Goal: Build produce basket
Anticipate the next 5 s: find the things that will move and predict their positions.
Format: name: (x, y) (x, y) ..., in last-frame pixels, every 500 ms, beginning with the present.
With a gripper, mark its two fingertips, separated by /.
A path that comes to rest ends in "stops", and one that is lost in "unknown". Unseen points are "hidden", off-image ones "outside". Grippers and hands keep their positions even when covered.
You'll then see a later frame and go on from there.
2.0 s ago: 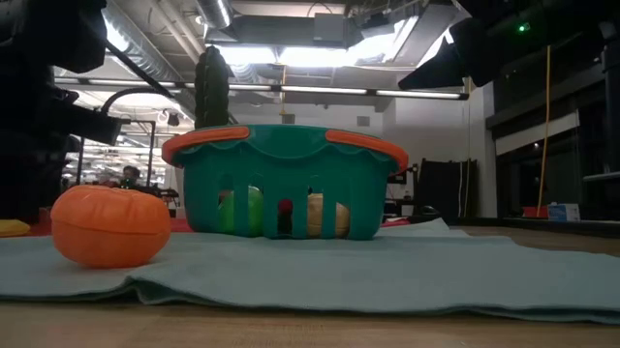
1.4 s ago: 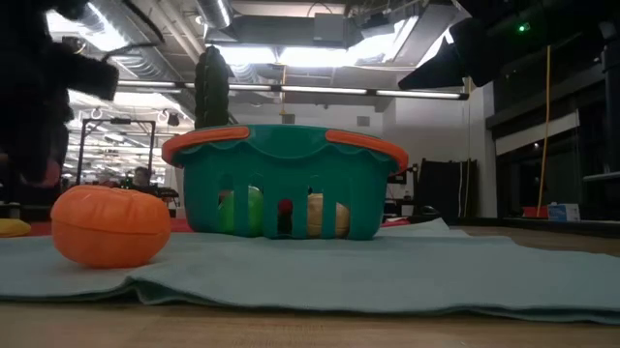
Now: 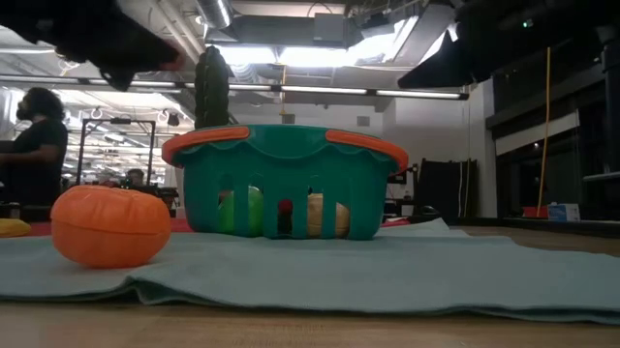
small reddish toy produce: (169, 60) (213, 66) (257, 71) (275, 93) (275, 120) hidden hidden hidden hidden hidden hidden
robot's left gripper: (178, 62)/(176, 59) (240, 55)/(239, 51) (286, 77)/(286, 75) (271, 89)/(270, 88) (281, 141)/(281, 140) (280, 168)/(280, 168) (281, 168)/(281, 167) (264, 98)/(259, 94) (215, 70)/(200, 51) (193, 77)/(156, 41) (190, 80)/(153, 36)
robot's right gripper: (398, 86)/(398, 87) (399, 88)/(399, 88) (401, 95)/(402, 95) (408, 110)/(408, 109) (409, 113)/(410, 113) (411, 116)/(411, 116) (411, 117)/(412, 117) (410, 115)/(411, 115) (408, 111)/(409, 111) (406, 107)/(407, 107) (404, 104)/(405, 104)

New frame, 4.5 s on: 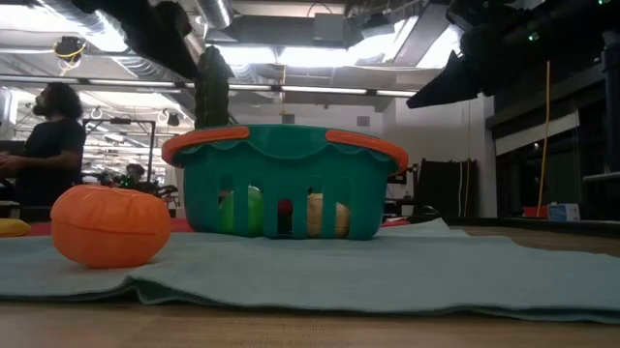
robot's left gripper: (193, 77)/(156, 41) (190, 80)/(153, 36) (162, 104)/(117, 35) (161, 114)/(111, 82) (166, 161)/(118, 153) (158, 179)/(109, 178) (135, 208)/(75, 219) (131, 240)/(73, 265) (141, 240)/(89, 263) (143, 240)/(96, 261) (150, 235)/(115, 252)

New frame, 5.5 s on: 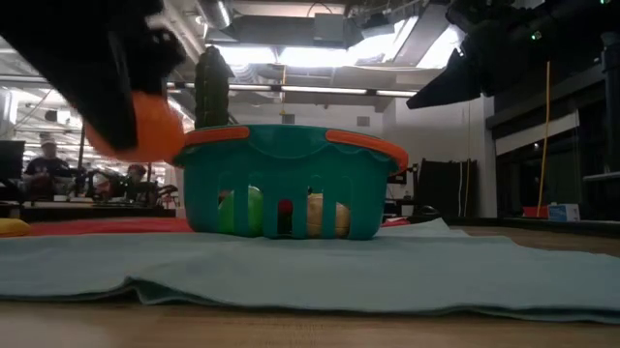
orange toy pumpkin: (134, 126) (181, 91) (227, 57) (278, 67) (315, 97) (313, 98) (295, 94) (298, 115) (300, 141) (301, 186) (303, 189)
robot's left gripper: (161, 153)/(130, 153) (168, 99)/(137, 78) (253, 90)/(231, 46) (304, 98)/(308, 70) (324, 102)/(342, 86) (320, 112)/(333, 102) (300, 106)/(305, 93) (299, 124)/(305, 112) (315, 157)/(321, 151) (304, 179)/(308, 177) (309, 156)/(314, 149)
robot's right gripper: (406, 108)/(406, 108) (407, 108)/(407, 108) (417, 103)/(416, 104) (419, 108)/(419, 109) (420, 109)/(421, 110) (419, 103)/(419, 104) (421, 107)/(420, 107) (417, 115)/(416, 115) (418, 122)/(417, 122) stops

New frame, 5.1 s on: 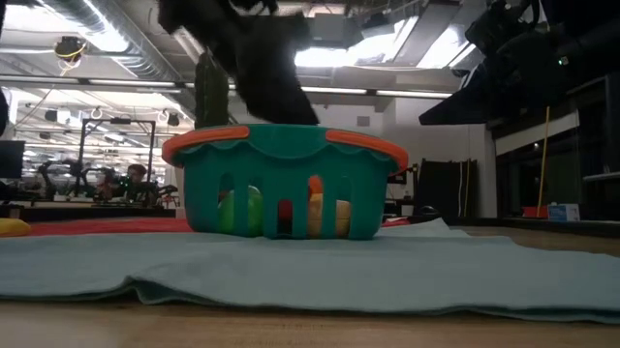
robot's left gripper: (308, 136)/(313, 127) (222, 87)/(217, 73) (138, 70)/(100, 34) (66, 109)/(40, 90) (27, 130)/(2, 117) outside outside outside outside (4, 118)/outside (15, 141)/outside
robot's right gripper: (418, 123)/(418, 124) (417, 120)/(417, 121) (416, 117)/(415, 117) (413, 109)/(413, 110) stops

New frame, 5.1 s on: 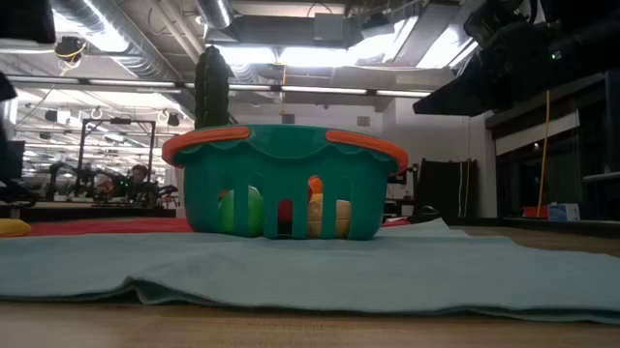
long yellow toy produce: (6, 228) (6, 228) (5, 228) (5, 229) (4, 229) (7, 227) (11, 224) (7, 222) (19, 141) (60, 49) (109, 9)
robot's left gripper: (2, 159)/outside outside outside outside outside outside outside outside outside (88, 48)/(87, 48) (105, 0)/outside

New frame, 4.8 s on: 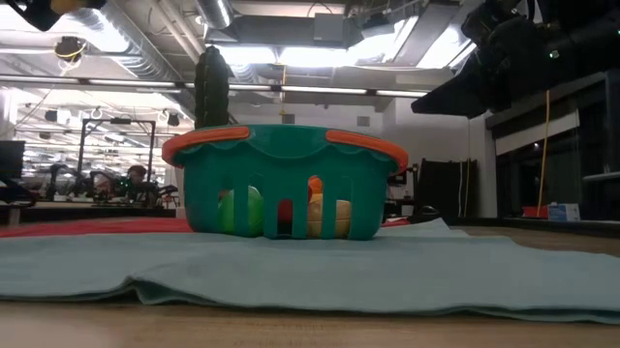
long yellow toy produce: (74, 0) (163, 21) (247, 51) (259, 84) (262, 118) hidden hidden hidden hidden hidden hidden
robot's left gripper: (96, 1)/outside (168, 35)/(167, 34) (249, 65)/(249, 64) (267, 90)/(267, 90) (257, 123)/(257, 123) (256, 164)/(256, 164) (253, 164)/(253, 164) (237, 129)/(235, 129) (180, 69)/(177, 66) (181, 67)/(178, 64) (157, 75)/(127, 58)
robot's right gripper: (410, 110)/(410, 111) (409, 108)/(409, 109) (410, 112)/(410, 113) (411, 114)/(411, 114) (413, 119)/(412, 120) (414, 128)/(413, 128) (414, 130)/(414, 130) (414, 129)/(414, 129) (413, 126)/(413, 126) stops

